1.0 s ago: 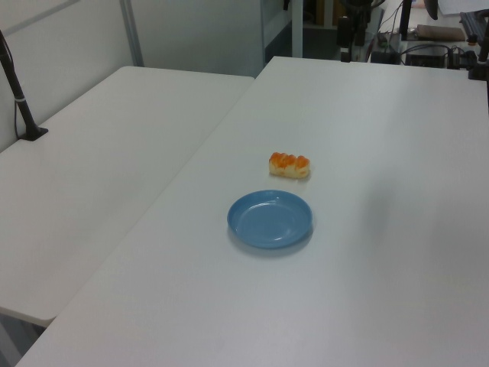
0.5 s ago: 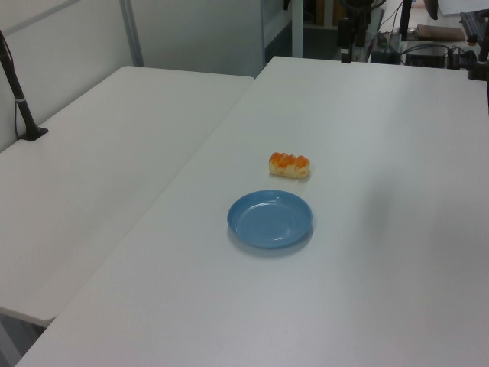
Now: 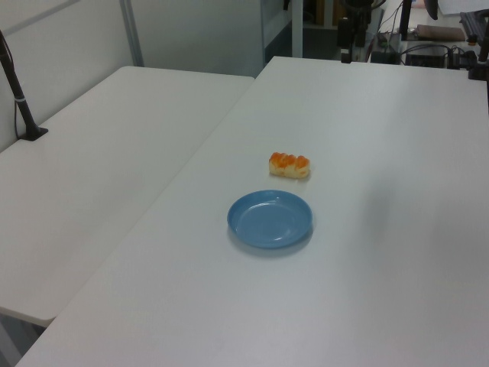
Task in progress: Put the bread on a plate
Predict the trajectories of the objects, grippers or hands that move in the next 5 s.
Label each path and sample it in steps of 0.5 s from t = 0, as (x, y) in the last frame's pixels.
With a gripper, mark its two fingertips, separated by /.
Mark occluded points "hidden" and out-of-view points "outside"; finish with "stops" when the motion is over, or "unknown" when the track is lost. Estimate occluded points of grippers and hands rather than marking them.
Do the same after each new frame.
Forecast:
bread roll with orange top: (290, 166) (290, 166) (290, 166) (290, 166) (290, 166) (290, 166) (289, 167) (278, 164) (271, 189) (265, 214) (264, 214)
gripper: (360, 46)/(347, 62) (356, 46)/(343, 62) (343, 53)/(329, 68) (317, 88)/(303, 104) (299, 133)/(286, 150) (295, 151)/(283, 169) (291, 165)/(285, 174) (280, 162)/(275, 170) (273, 189)/(267, 198) (268, 212)/(260, 224) (269, 180)/(253, 200)

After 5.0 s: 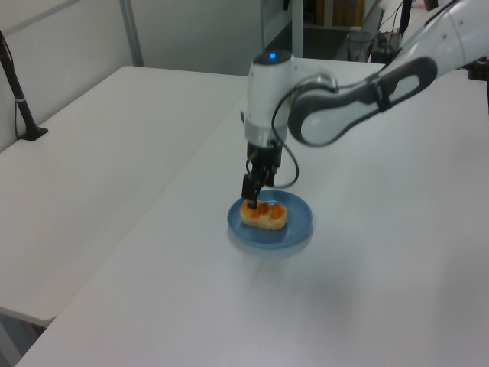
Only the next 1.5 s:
gripper: (268, 186)/(252, 206) (319, 83)/(309, 100) (366, 28)/(354, 42) (367, 30)/(356, 45)

